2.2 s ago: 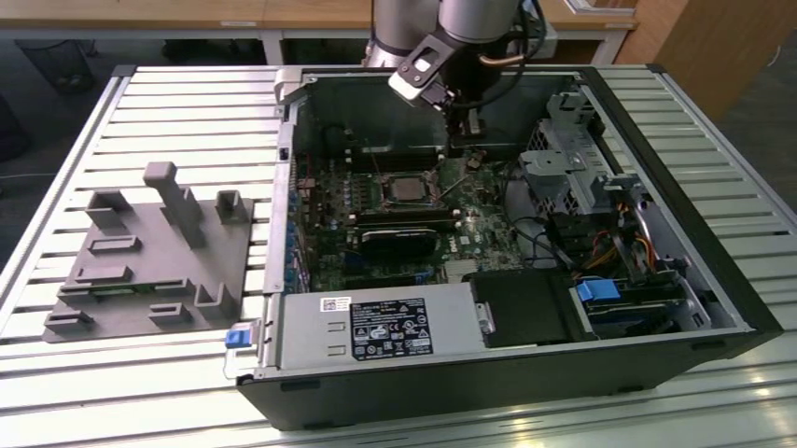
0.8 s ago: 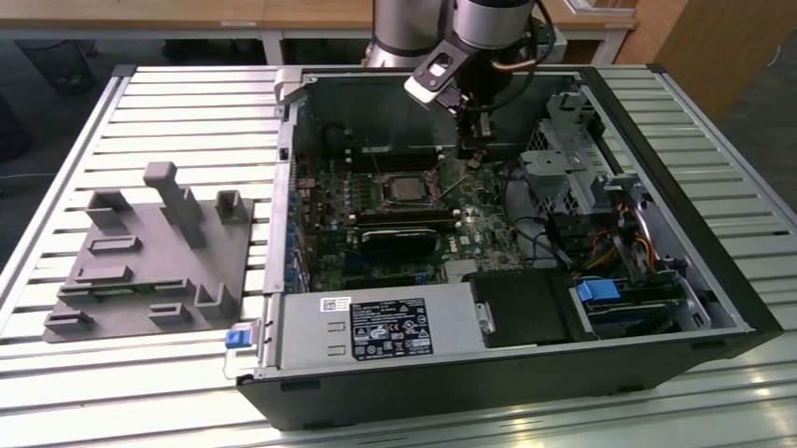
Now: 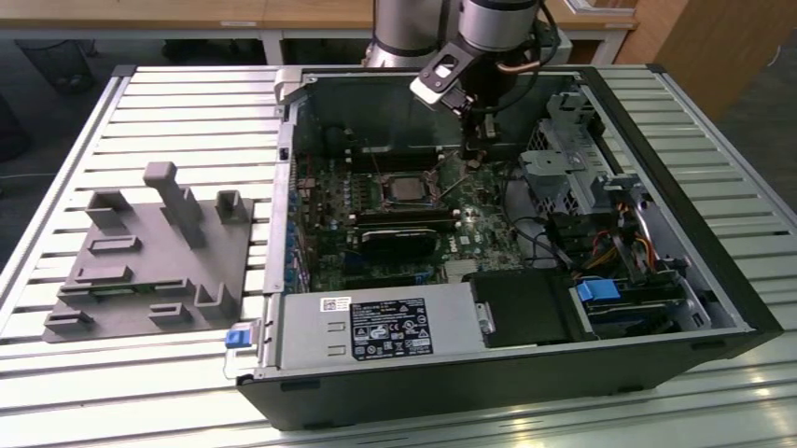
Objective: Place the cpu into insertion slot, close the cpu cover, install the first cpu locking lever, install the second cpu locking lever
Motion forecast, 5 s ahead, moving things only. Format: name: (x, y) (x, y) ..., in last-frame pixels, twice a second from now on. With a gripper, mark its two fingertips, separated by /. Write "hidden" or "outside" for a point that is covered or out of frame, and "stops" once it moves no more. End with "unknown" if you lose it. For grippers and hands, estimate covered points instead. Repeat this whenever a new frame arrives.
gripper: (468, 167)/(467, 167) (470, 168)/(469, 167) (473, 168)/(473, 167) (473, 169)/(473, 169) (473, 171)/(473, 171) (470, 172)/(470, 171) (468, 172)/(468, 172) (466, 172)/(466, 172) (463, 172)/(462, 172) (458, 173)/(458, 172) (452, 173)/(452, 173)

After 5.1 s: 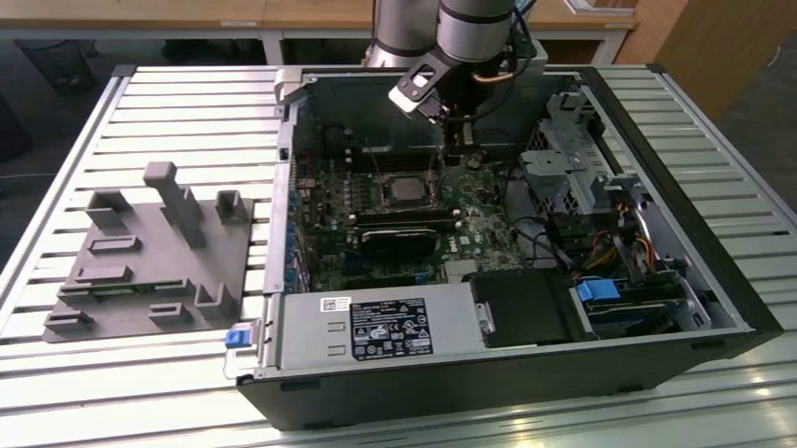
metal CPU socket cover: (435, 173) (429, 176) (423, 180) (417, 183) (411, 187) stops
gripper: (450, 174)/(450, 173) (441, 175)/(440, 174) (437, 176)/(436, 175) (434, 177)/(434, 176) (429, 177)/(429, 177) (423, 178)/(423, 177) (417, 178)/(417, 178) stops

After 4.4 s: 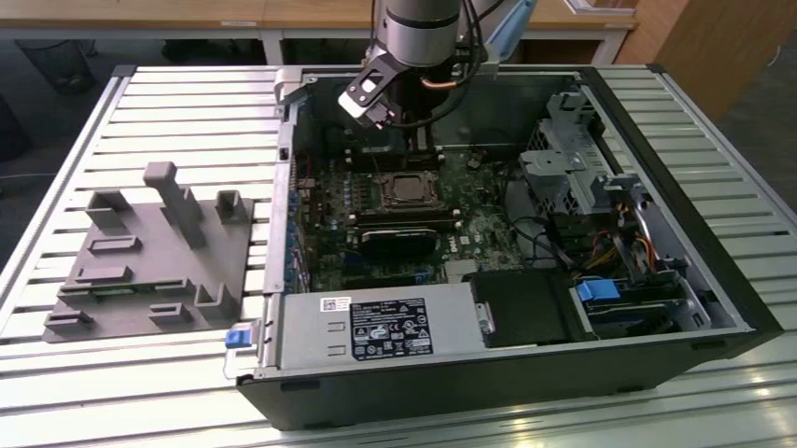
gripper: (413, 178)/(413, 178) (413, 178)/(413, 178) (413, 177)/(413, 176) (414, 174)/(414, 174) (414, 170)/(414, 170) (415, 164)/(415, 163) (415, 157)/(415, 157) stops

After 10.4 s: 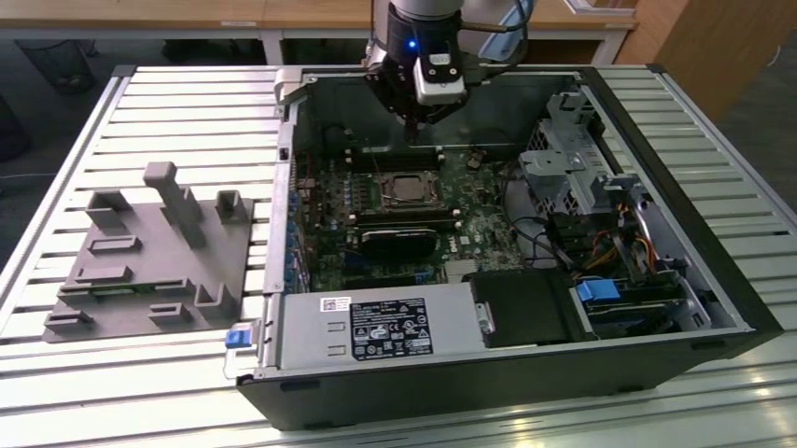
gripper: (411, 151)/(411, 151) (411, 151)/(411, 151) (411, 151)/(410, 151) (410, 151)/(410, 151) (410, 151)/(409, 151) (410, 151)/(409, 151) (405, 153)/(405, 153) (398, 156)/(398, 156) (395, 158)/(394, 158) (391, 160)/(390, 160) (384, 161)/(384, 161)

